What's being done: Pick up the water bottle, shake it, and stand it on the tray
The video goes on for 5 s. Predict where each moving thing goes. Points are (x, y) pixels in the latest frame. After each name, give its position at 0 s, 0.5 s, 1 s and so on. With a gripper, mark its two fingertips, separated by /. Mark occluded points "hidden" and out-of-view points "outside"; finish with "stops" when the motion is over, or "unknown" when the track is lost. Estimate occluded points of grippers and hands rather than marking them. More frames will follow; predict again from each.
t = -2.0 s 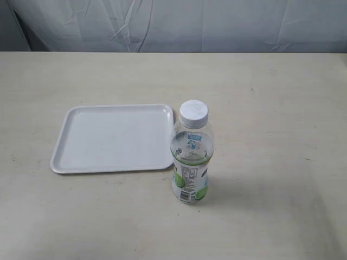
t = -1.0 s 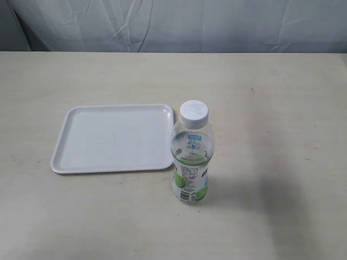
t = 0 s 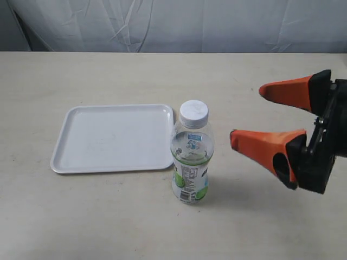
clear water bottle with white cap: (192, 154) (192, 154) (192, 154) (192, 154) (192, 154) (191, 152) (190, 136) (179, 91) (134, 86) (97, 79) (90, 66)
robot's right gripper: (231, 139)/(262, 93) (200, 155)/(230, 110) (186, 168)/(209, 130) (176, 167)/(198, 136) (171, 174)/(191, 147) (169, 168)/(187, 142) (173, 163)/(189, 143) (159, 54)/(177, 43) (83, 122)/(100, 97) (71, 74)/(96, 53) (83, 100)/(107, 82)

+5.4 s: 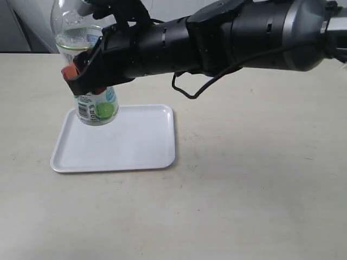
clear water bottle with white cap: (83, 55) (70, 88) (94, 71) (104, 62) (104, 82) (104, 96) (101, 102) stops
robot's right gripper: (69, 74)/(96, 57) (59, 112)/(87, 91) (82, 93)/(109, 74) (92, 81)/(120, 64) (83, 88)/(112, 78) (90, 110)/(116, 98) (89, 118)/(114, 104) (79, 121)/(121, 96) (50, 44)/(106, 15) (107, 59)/(107, 59) (155, 41)/(155, 41)

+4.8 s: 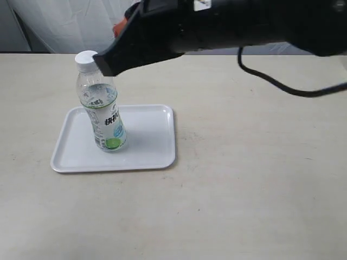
robot's right gripper: (120, 36)/(120, 36) (212, 12)/(212, 12) outside outside outside outside outside stops

